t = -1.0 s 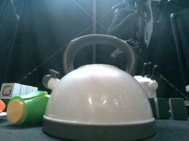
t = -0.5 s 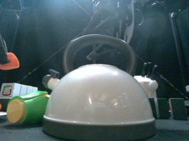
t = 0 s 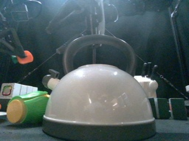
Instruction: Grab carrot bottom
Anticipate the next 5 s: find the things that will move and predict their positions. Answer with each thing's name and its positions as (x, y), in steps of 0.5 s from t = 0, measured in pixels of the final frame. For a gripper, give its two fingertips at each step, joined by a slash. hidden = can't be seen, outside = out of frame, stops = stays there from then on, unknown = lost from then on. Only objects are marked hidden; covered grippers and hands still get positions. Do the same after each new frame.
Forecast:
orange toy carrot top with green leaves: (23, 58) (20, 63) (19, 66) (20, 66) (23, 66) (23, 66) (22, 66) (22, 67) stops
robot's left gripper: (25, 62)/(23, 54) (27, 65)/(20, 59) (25, 70)/(18, 64) (26, 69)/(20, 64) (27, 70)/(21, 64) stops
robot's right gripper: (51, 29)/(61, 51) (21, 32)/(36, 52) outside/(15, 73) outside/(2, 85) outside outside outside/(14, 73) (4, 61)/(32, 71) outside/(11, 68) outside/(11, 72) outside

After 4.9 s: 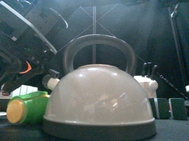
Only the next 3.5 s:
robot's right gripper: outside/(1, 87) outside outside outside outside outside outside outside

